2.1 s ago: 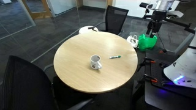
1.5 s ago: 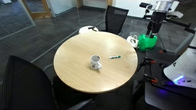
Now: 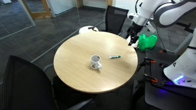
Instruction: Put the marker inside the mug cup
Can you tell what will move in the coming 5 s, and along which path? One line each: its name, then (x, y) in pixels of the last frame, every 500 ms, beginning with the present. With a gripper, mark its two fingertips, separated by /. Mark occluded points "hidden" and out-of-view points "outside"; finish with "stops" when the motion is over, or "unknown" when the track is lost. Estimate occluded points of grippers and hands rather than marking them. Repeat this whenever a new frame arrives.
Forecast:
green and white marker: (115, 57) (115, 57) (115, 57) (115, 57) (115, 57) (115, 57) (115, 57) (115, 56) (114, 53) (112, 50) (109, 49)
gripper: (126, 38)/(129, 45) (124, 45)/(127, 51) (123, 50)/(126, 56) (123, 50)/(126, 57) (119, 49)/(122, 56) (114, 51)/(118, 57) (112, 53)/(115, 59) (112, 55)/(113, 57) (112, 54)/(113, 55) (110, 49)/(110, 50) (107, 49)/(107, 50)

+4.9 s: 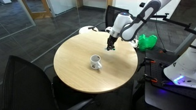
green and white marker: (110, 49) (108, 50) (107, 50) (103, 50) (99, 47) (97, 46) (96, 46) (94, 47) (94, 50) (95, 53) (95, 54)
gripper: (108, 49)/(108, 50) (106, 49)/(107, 51) (105, 50)/(106, 51) (101, 49)/(101, 50) (97, 45)/(98, 47) (96, 45)/(96, 47) (95, 45)/(95, 47) (92, 45)/(93, 47) (92, 49)/(93, 50) (93, 52)/(94, 53) (93, 53)/(94, 55)

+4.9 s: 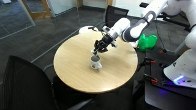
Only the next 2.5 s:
green and white marker: (95, 53) (95, 56) (95, 59) (95, 61) stops
gripper: (93, 53)/(94, 54) (92, 52)/(96, 56) (91, 48)/(98, 55) (92, 43)/(98, 50) (97, 40)/(102, 47) (103, 39)/(107, 45)

